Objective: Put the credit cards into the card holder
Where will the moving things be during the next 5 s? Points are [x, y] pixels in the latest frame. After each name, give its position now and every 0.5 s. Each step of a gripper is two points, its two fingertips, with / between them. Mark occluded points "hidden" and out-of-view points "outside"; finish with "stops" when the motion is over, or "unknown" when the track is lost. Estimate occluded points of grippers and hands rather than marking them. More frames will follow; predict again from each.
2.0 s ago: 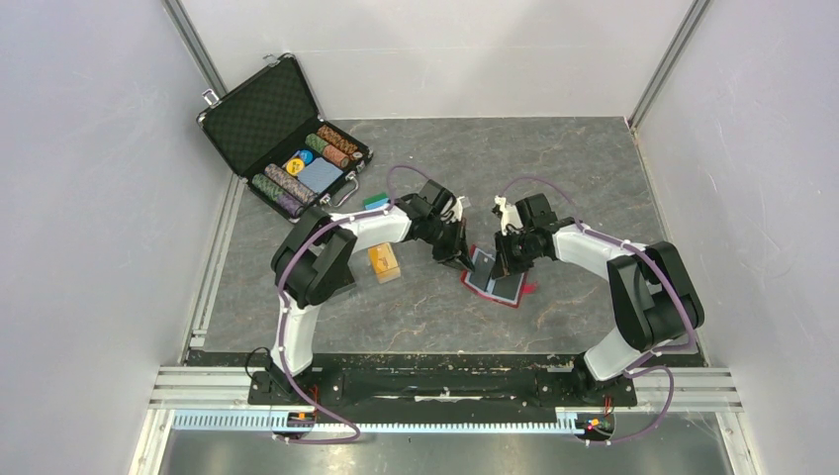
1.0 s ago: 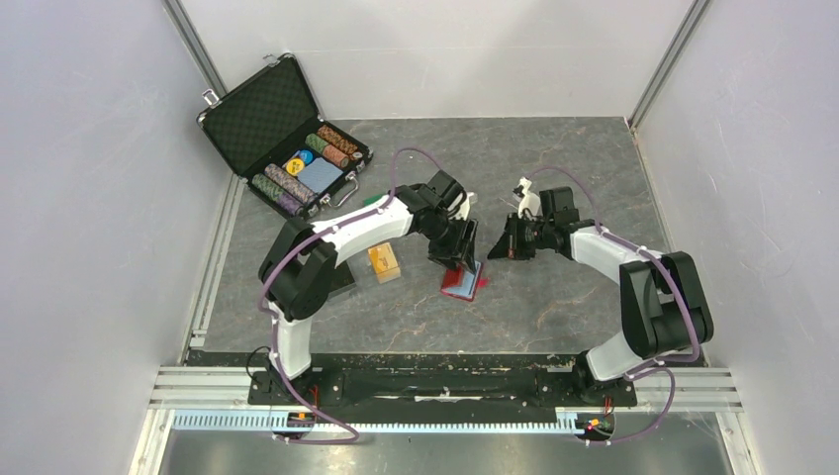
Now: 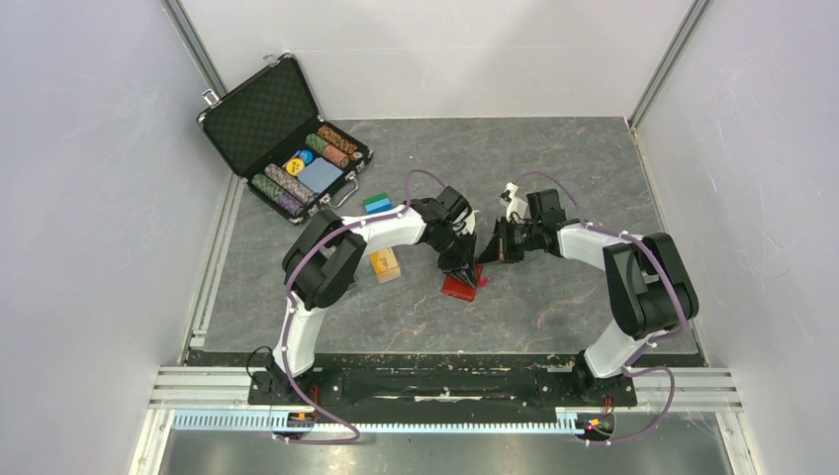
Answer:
robot's left gripper: [474, 286]/[475, 286] [474, 282]/[485, 282] [483, 276]/[492, 277] [485, 275]/[492, 275] [473, 259]/[477, 259] [464, 277]/[464, 277] [481, 271]/[482, 271] [490, 271]/[496, 273] [489, 274]/[490, 274] [483, 272]/[489, 273] [477, 275]/[491, 279]

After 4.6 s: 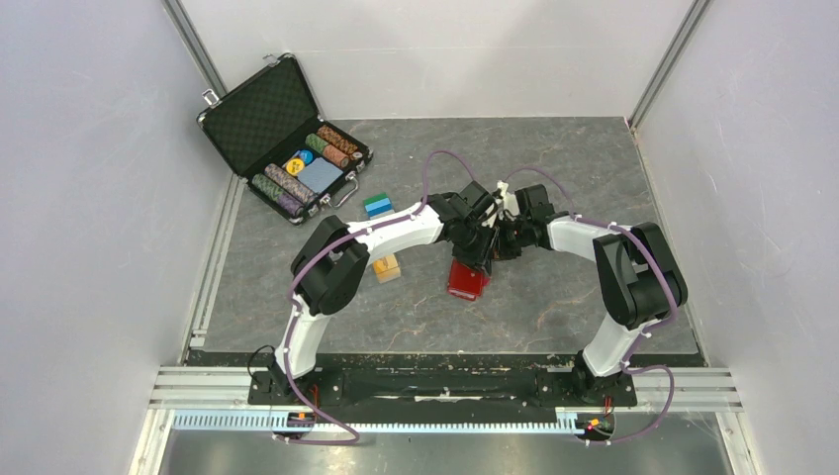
robot's left gripper: [480, 271]/[490, 274] [480, 276]/[493, 280] [485, 276]/[492, 279] [480, 274]/[480, 274] [472, 269]/[473, 270] [478, 269]/[486, 272] [483, 272]/[486, 273] [481, 272]/[481, 272] [472, 274]/[472, 274] [468, 272]/[468, 272] [460, 269]/[463, 270]

